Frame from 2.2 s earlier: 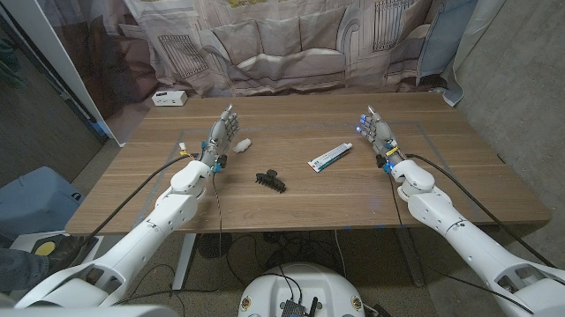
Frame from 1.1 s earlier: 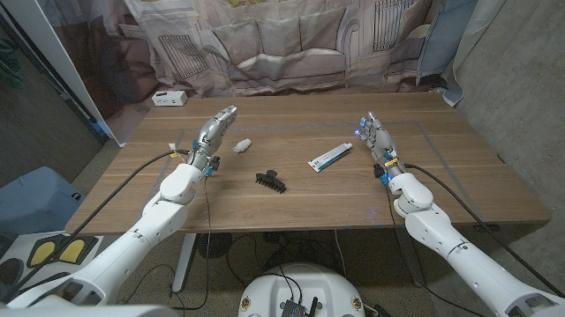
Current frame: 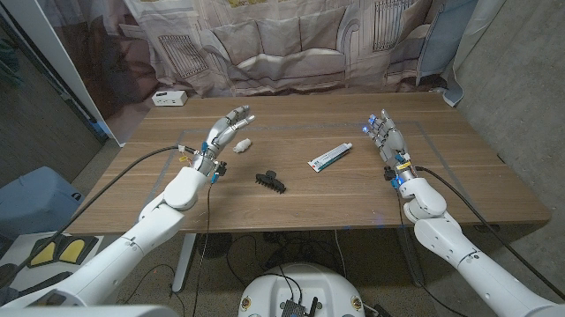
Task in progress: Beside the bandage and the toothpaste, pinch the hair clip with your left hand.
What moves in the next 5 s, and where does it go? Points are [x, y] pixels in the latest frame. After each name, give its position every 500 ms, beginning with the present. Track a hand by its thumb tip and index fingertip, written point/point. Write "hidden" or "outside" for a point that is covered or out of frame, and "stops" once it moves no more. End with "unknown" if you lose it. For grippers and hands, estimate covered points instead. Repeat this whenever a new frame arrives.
left robot hand: [254, 117]/[248, 107] [252, 123]/[246, 109] [250, 129]/[244, 110] [249, 137]/[244, 113] [246, 144]/[243, 118] [244, 150]/[243, 124] [242, 157]/[244, 129] [241, 162]/[247, 135] [239, 165]/[251, 139] [239, 165]/[253, 142] [241, 165]/[256, 143]
right robot hand: [383, 110]/[372, 117] [382, 112]/[371, 117] [381, 113]/[371, 118] [380, 115]/[370, 119] [378, 118]/[370, 121] [377, 120]/[369, 123] [376, 122]/[368, 123] [376, 123]/[367, 124] [375, 125]/[366, 127] stops

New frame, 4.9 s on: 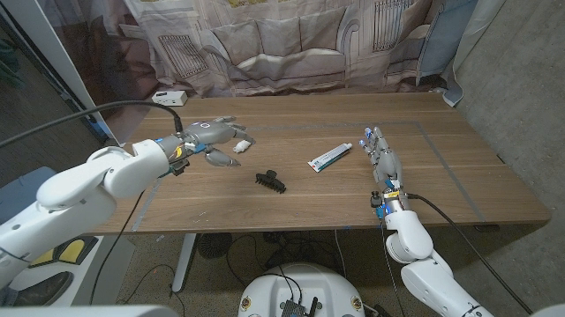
left robot hand: [240, 165]/[254, 143] [243, 165]/[260, 145] [245, 168]/[264, 148] [247, 172]/[268, 152] [248, 175]/[269, 156] [249, 178]/[271, 159] [251, 180]/[273, 161] [251, 181]/[274, 163] [254, 181]/[276, 164] [256, 182]/[278, 166] [259, 184]/[279, 169]
right robot hand: [376, 128]/[366, 129] [377, 129]/[368, 131] [377, 129]/[368, 131] [377, 128]/[368, 130] [377, 128]/[369, 130] [378, 129]/[370, 131] [379, 130]/[371, 132] [380, 131]/[371, 132] [381, 133]/[373, 134] stops

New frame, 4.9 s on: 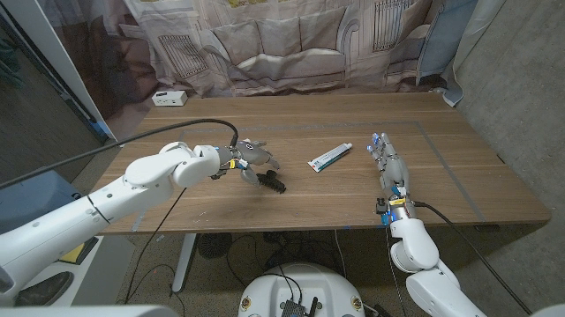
left robot hand: [259, 183]/[279, 168] [262, 185]/[280, 171] [264, 185]/[280, 172] [265, 184]/[280, 172] [267, 183]/[279, 173] [267, 182]/[279, 173] [267, 182]/[278, 173] [266, 179]/[276, 170] [265, 175]/[274, 165] [264, 171]/[273, 164] [265, 169]/[273, 163]

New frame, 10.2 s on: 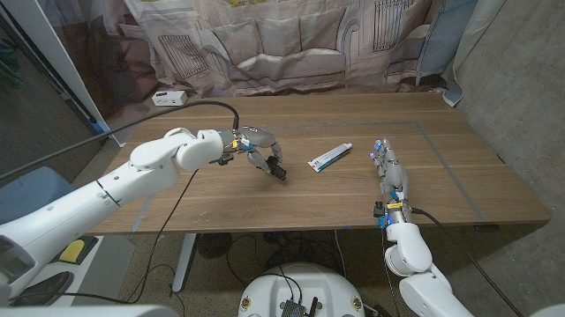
black claw hair clip: [274, 169] [274, 168] [275, 170] [276, 173] [278, 175] [279, 177] [277, 177] [274, 179] stops
left robot hand: [268, 171]/[279, 161] [269, 171]/[280, 161] [271, 174]/[282, 163] [273, 176]/[282, 166] [275, 178]/[283, 167] [274, 180]/[282, 168] [272, 180]/[280, 168] [272, 182]/[280, 169] stops

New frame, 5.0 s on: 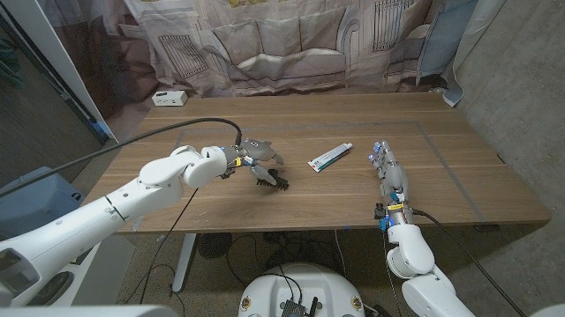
left robot hand: [275, 183]/[282, 164] [280, 184]/[286, 161] [283, 178]/[286, 154] [286, 168]/[284, 143] [288, 158]/[282, 132] [287, 145]/[280, 122] [281, 132]/[273, 114] [269, 121]/[260, 108] [257, 113]/[252, 105] [250, 117]/[246, 113] [245, 119]/[242, 118]
right robot hand: [384, 142]/[377, 144] [385, 142]/[378, 144] [385, 142]/[377, 144] [384, 142]/[377, 143] [384, 141]/[376, 142] [382, 137]/[373, 138] [383, 131]/[372, 132] [381, 124]/[368, 126] [377, 121]/[365, 123] [374, 122]/[361, 125] [372, 122]/[359, 126]

